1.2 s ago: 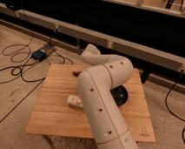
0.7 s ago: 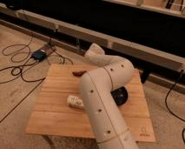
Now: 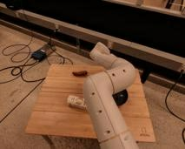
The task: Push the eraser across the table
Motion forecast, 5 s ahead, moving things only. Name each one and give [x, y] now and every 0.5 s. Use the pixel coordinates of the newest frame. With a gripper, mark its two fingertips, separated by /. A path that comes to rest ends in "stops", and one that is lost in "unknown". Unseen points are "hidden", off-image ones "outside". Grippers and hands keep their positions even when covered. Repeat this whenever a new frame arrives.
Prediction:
black eraser: hidden hidden [115, 74] [118, 74] [119, 74] [119, 74] [119, 74] hidden hidden hidden [120, 74]
robot's right gripper: [113, 73]/[126, 65] [118, 73]/[131, 65] [120, 73]/[134, 67] [124, 73]/[138, 68] [128, 74]/[143, 69] [126, 71]/[142, 67] [117, 69]/[133, 65] [111, 71]/[126, 66] [111, 76]/[126, 72] [115, 79]/[130, 75] [116, 78]/[132, 74]

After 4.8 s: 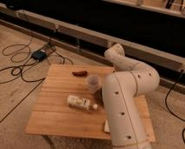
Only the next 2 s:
black eraser: [119, 74] [121, 74] [123, 74] [125, 74] [126, 74]
robot's right gripper: [116, 78]/[131, 75] [118, 77]/[133, 74] [121, 76]/[136, 73] [124, 76]/[139, 73] [126, 75]/[142, 71]

